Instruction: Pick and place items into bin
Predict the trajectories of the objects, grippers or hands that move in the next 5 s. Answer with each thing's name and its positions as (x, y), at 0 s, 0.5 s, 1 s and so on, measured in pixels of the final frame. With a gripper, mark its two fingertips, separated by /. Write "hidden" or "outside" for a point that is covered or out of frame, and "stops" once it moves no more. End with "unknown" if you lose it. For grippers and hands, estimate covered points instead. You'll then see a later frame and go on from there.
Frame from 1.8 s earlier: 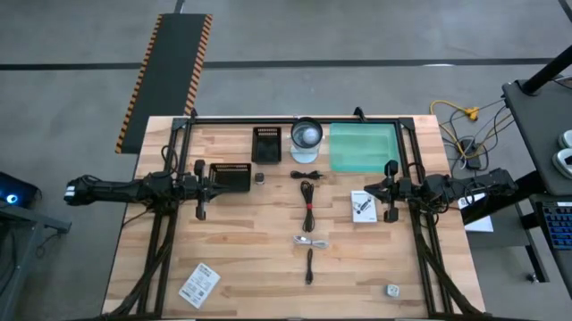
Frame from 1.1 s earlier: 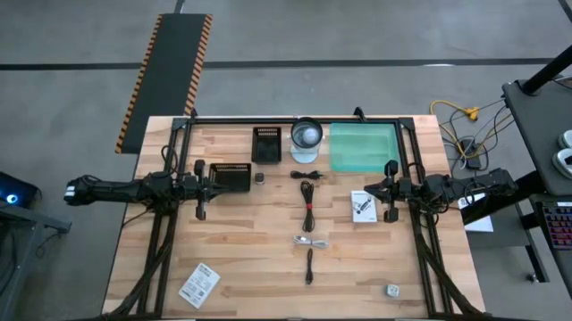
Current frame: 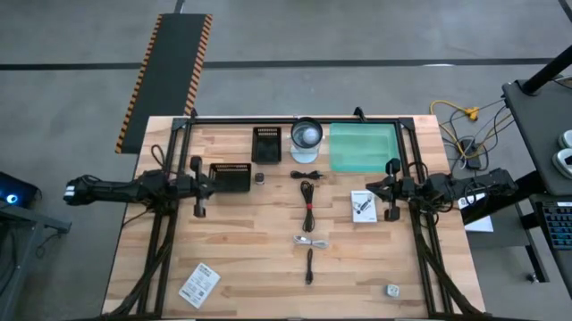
robot's left gripper: (228, 184)/(228, 184) (228, 173)/(230, 182) (228, 166)/(231, 179) (230, 167)/(233, 179) (233, 168)/(237, 180) (235, 169)/(239, 181) stops
robot's right gripper: (364, 186)/(364, 186) (364, 181)/(365, 178) (364, 179)/(365, 169) (359, 173)/(361, 163) (355, 165)/(360, 160) (351, 181)/(357, 178) (354, 196)/(364, 193) (350, 206)/(359, 203) (346, 207)/(355, 204) (346, 211)/(354, 209) (350, 212)/(354, 210)

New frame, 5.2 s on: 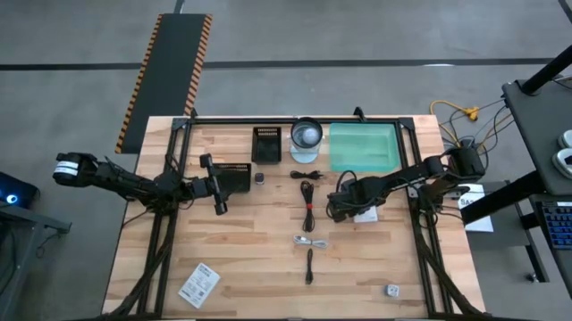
white printed box: (365, 206) (354, 204) (323, 184) (307, 172) (296, 164) (291, 168) (290, 188) (298, 193) (303, 196) (303, 196) (295, 191)
robot's left gripper: (239, 170)/(242, 183) (238, 169)/(241, 182) (237, 168)/(241, 181) (239, 171)/(242, 183) (238, 165)/(241, 177) (238, 166)/(242, 177) (254, 182)/(254, 195) (275, 183)/(273, 199) (297, 187)/(294, 201) (298, 188)/(296, 197) (295, 192)/(294, 194)
robot's right gripper: (353, 211)/(353, 211) (342, 208)/(342, 208) (317, 193)/(317, 193) (301, 187)/(301, 187) (291, 179)/(291, 179) (284, 176)/(284, 176) (296, 203)/(296, 203) (302, 207)/(302, 206) (306, 208)/(306, 208) (306, 208)/(305, 208) (305, 206)/(304, 204)

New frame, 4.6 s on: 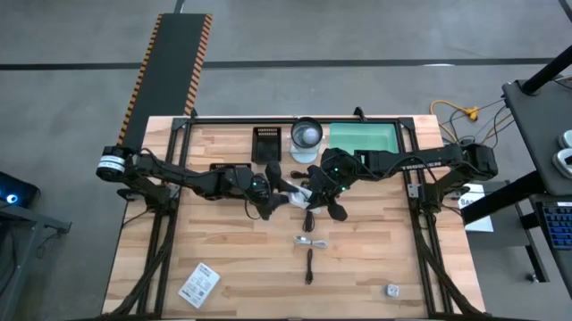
white printed box: (303, 196) (293, 189) (280, 177) (265, 154) (264, 145) stops
robot's left gripper: (298, 189)/(296, 196) (292, 189)/(291, 191) (273, 174)/(272, 176) (258, 152)/(259, 153) (261, 143)/(262, 144) (265, 143)/(265, 144) (263, 142)/(264, 144) (263, 141)/(264, 143) (262, 138)/(263, 143) (264, 138)/(266, 148) (270, 145)/(271, 156)
robot's right gripper: (305, 208)/(305, 208) (303, 201)/(301, 196) (294, 189)/(293, 177) (293, 187)/(292, 175) (296, 189)/(294, 177) (298, 190)/(297, 178) stops

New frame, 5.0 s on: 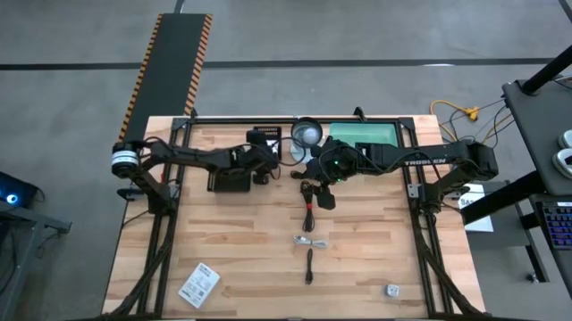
robot's left gripper: (270, 145)/(271, 156) (276, 153)/(276, 164) (276, 177)/(271, 189) (274, 178)/(269, 190) (274, 175)/(270, 187) (274, 173)/(271, 185) stops
robot's right gripper: (300, 192)/(299, 180) (302, 192)/(301, 181) (307, 196)/(308, 186) (333, 225)/(338, 217) (354, 263)/(356, 252) (382, 301)/(383, 288) (383, 308)/(385, 291) (385, 302)/(386, 286) (387, 297)/(387, 282) (390, 299)/(389, 284) (390, 298)/(390, 286)

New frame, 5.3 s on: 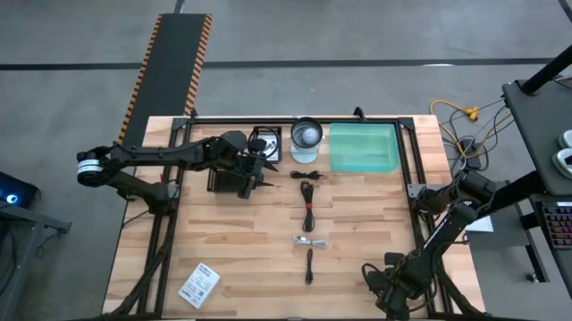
small white and blue container: hidden hidden (347, 232) (346, 216) (348, 212) (347, 213) (346, 215) (344, 218) (344, 218) (345, 216) (326, 197)
robot's left gripper: (276, 170)/(273, 182) (276, 170)/(273, 182) (282, 169)/(279, 182) (305, 184)/(302, 196) (320, 196)/(318, 207) (339, 201)/(335, 211) (342, 209)/(338, 219) (344, 210)/(340, 220) (343, 215)/(341, 222) (343, 213)/(341, 219) (328, 194)/(326, 201)
robot's right gripper: (392, 297)/(392, 289) (381, 286)/(381, 278) (348, 248)/(351, 241) (344, 219)/(349, 213) (347, 215)/(351, 210) (346, 217)/(350, 211) (345, 218)/(349, 213) (343, 221)/(347, 215) (343, 222)/(347, 216) (343, 221)/(351, 208) (348, 212)/(358, 198)

